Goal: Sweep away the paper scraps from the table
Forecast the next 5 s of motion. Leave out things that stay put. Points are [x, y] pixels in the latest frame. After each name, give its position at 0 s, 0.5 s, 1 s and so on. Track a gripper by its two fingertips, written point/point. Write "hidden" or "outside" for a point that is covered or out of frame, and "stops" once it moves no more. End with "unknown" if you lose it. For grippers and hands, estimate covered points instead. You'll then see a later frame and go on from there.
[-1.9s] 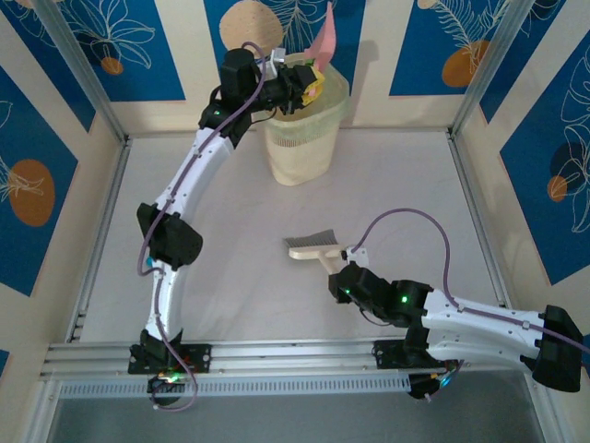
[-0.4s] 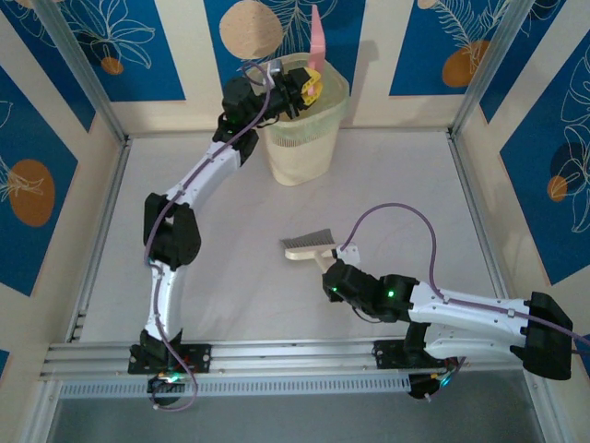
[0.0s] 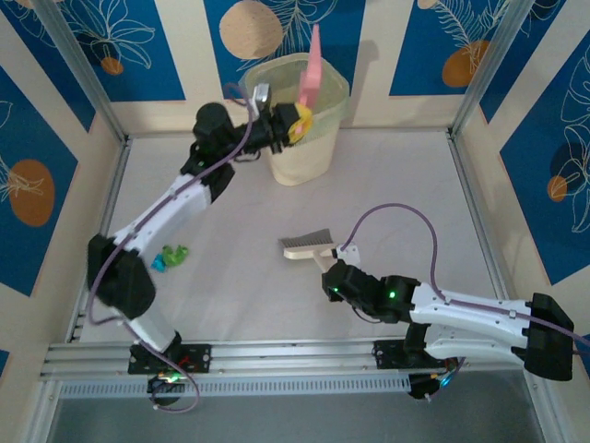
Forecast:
pink dustpan: [310, 78] [241, 157] [203, 198] [184, 210] [166, 208] [171, 211] [181, 210] [188, 208] [195, 206] [250, 228] [284, 248]
cream hand brush: [313, 253] [268, 256] [219, 257] [197, 256] [170, 252] [168, 253] [204, 253] [257, 239] [303, 227] [344, 220] [356, 220]
green paper scrap: [174, 256] [174, 256] [174, 256] hidden hidden hidden [222, 258] [261, 244] [309, 233] [320, 231] [321, 231]
blue paper scrap: [157, 263] [157, 263] [157, 263] hidden [157, 263] hidden hidden [265, 234] [271, 229] hidden hidden
robot's left gripper: [311, 119]/[311, 112] [239, 208]/[244, 206] [197, 241]/[204, 240] [187, 246]/[194, 245] [170, 244]/[178, 241] [177, 249]/[185, 247] [187, 247]/[194, 245] [189, 246]/[196, 244] [196, 245]/[202, 244] [229, 259]/[235, 259] [269, 303]/[275, 307]
robot's right gripper: [327, 275]/[334, 274] [299, 275]/[305, 272] [244, 275]/[249, 270] [220, 273]/[224, 268] [189, 266]/[194, 260] [198, 272]/[202, 267] [225, 276]/[230, 271] [272, 258]/[278, 255] [318, 246]/[325, 246] [348, 240]/[355, 241] [379, 238]/[386, 241]

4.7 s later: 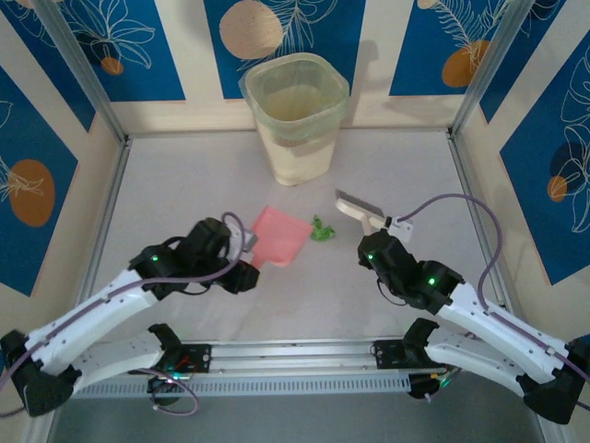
pink dustpan: [277, 240] [289, 254] [301, 268] [307, 272] [307, 271] [306, 266] [291, 246] [288, 196] [300, 129] [311, 92] [310, 63]
cream hand brush: [362, 217] [352, 222] [342, 228] [332, 247] [329, 258] [355, 248] [375, 248] [367, 250] [351, 247] [340, 247] [334, 250]
green paper scrap: [322, 231] [320, 232] [318, 233] [314, 251] [307, 270] [303, 267] [286, 250] [281, 200] [293, 133] [303, 98] [301, 69]
robot's left gripper: [252, 274]/[258, 277] [273, 307]/[279, 312] [276, 299]/[282, 302] [278, 294]/[285, 297] [280, 294]/[286, 296] [279, 292]/[285, 295] [267, 281]/[273, 284] [246, 239]/[253, 242] [277, 166]/[285, 166] [303, 133]/[309, 130] [306, 96]/[309, 90]
robot's right gripper: [367, 240]/[374, 242] [367, 234]/[374, 236] [345, 231]/[352, 231] [343, 258]/[350, 257] [340, 275]/[347, 273] [368, 268]/[375, 268] [388, 271]/[395, 273] [368, 275]/[375, 276] [354, 274]/[361, 274] [346, 273]/[353, 273] [342, 277]/[349, 276]

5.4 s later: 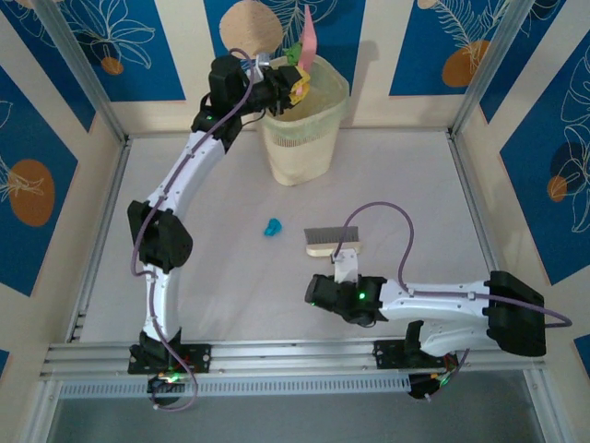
pink dustpan: [307, 50] [303, 51] [298, 52] [301, 55] [330, 81] [308, 140] [279, 194] [268, 237] [257, 280] stops
cream hand brush: [333, 251] [332, 251] [332, 250] [332, 250] [334, 251] [340, 251] [333, 244] [316, 234] [299, 223] [284, 241] [277, 259]
blue paper scrap: [273, 227] [273, 227] [273, 227] [273, 227] [273, 227] [273, 227] [273, 227] [273, 227] [273, 227] [267, 245] [264, 264]
robot's left gripper: [308, 84]/[308, 77] [308, 83]/[307, 75] [310, 79]/[307, 72] [311, 83]/[308, 77] [342, 114]/[341, 108] [314, 184]/[315, 181] [252, 240]/[258, 240] [233, 295]/[240, 295] [238, 312]/[245, 313] [239, 314]/[246, 316] [240, 310]/[246, 311]
robot's right gripper: [337, 277]/[345, 276] [337, 277]/[344, 276] [333, 275]/[341, 274] [334, 275]/[341, 274] [336, 274]/[343, 274] [345, 275]/[352, 275] [353, 266]/[361, 267] [338, 245]/[345, 246] [308, 234]/[316, 235] [290, 243]/[298, 243] [294, 272]/[301, 270]

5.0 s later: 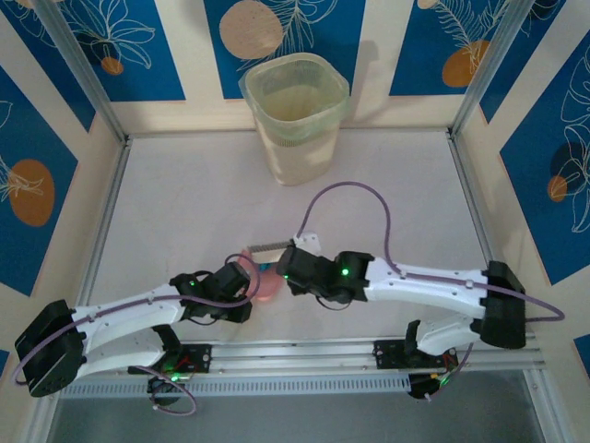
pink dustpan: [259, 280] [260, 279] [260, 278] [261, 269] [265, 234] [269, 182] [287, 141] [308, 103] [319, 75] [315, 63] [311, 51]
cream hand brush: [277, 259] [304, 248] [290, 264] [331, 249] [351, 242] [357, 242] [356, 241] [354, 241] stops
blue paper scrap: [264, 264] [266, 259] [262, 268] [265, 260] [267, 233] [268, 193] [283, 152] [302, 111] [312, 83] [307, 75] [302, 67]
robot's left gripper: [240, 310]/[246, 311] [240, 309]/[247, 311] [240, 307]/[247, 309] [243, 301]/[250, 303] [248, 279]/[255, 281] [247, 228]/[255, 230] [273, 160]/[281, 160] [302, 135]/[308, 132] [319, 101]/[322, 95] [321, 101]/[323, 94] [319, 85]/[319, 78]
robot's right gripper: [294, 272]/[302, 270] [310, 261]/[317, 260] [309, 276]/[316, 273] [347, 271]/[355, 270] [375, 264]/[382, 266] [366, 263]/[373, 264] stops

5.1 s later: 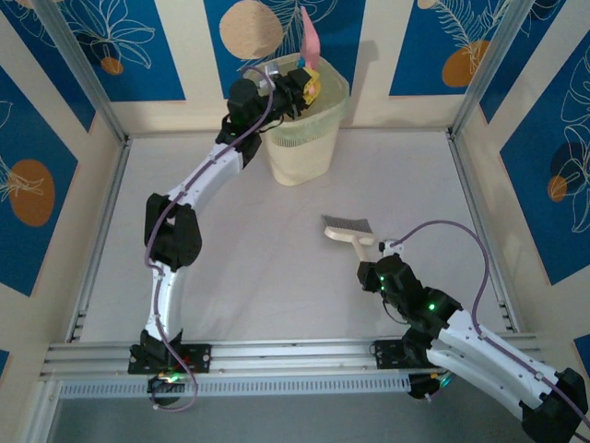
pink dustpan: [310, 49] [308, 50] [319, 58] [327, 93] [281, 168] [245, 232] [251, 250] stops
cream hand brush: [350, 239] [350, 238] [350, 238] [350, 238] [346, 239] [341, 238] [331, 232] [320, 229] stops
robot's left gripper: [318, 82]/[317, 75] [319, 79]/[317, 73] [331, 88]/[330, 82] [333, 138]/[334, 134] [256, 211]/[263, 211] [237, 269]/[244, 269] [244, 279]/[251, 279] [246, 275]/[255, 274] [241, 270]/[262, 269] [206, 243]/[238, 241] [185, 218]/[219, 215]
robot's right gripper: [363, 263]/[370, 264] [363, 263]/[370, 263] [363, 262]/[370, 263] [363, 263]/[370, 264] [363, 263]/[369, 263] [352, 265]/[358, 265] [333, 256]/[340, 255] [322, 254]/[329, 253] [320, 272]/[336, 269] [336, 258]/[363, 257] [376, 227]/[408, 235]

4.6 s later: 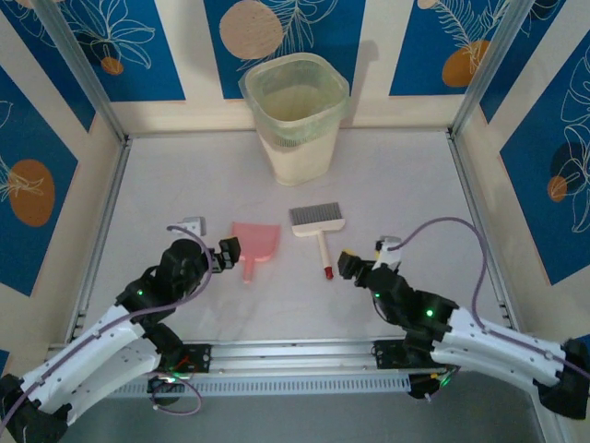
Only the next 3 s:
robot's left gripper: [199, 240]/[232, 238] [183, 212]/[218, 209] [156, 220]/[192, 213] [161, 227]/[196, 225] [159, 224]/[192, 220] [170, 210]/[202, 210] [172, 210]/[204, 210]
robot's right gripper: [346, 250]/[375, 252] [383, 219]/[415, 230] [386, 218]/[420, 222] [371, 226]/[403, 224] [369, 208]/[400, 205] [370, 210]/[401, 208] [377, 203]/[407, 204]

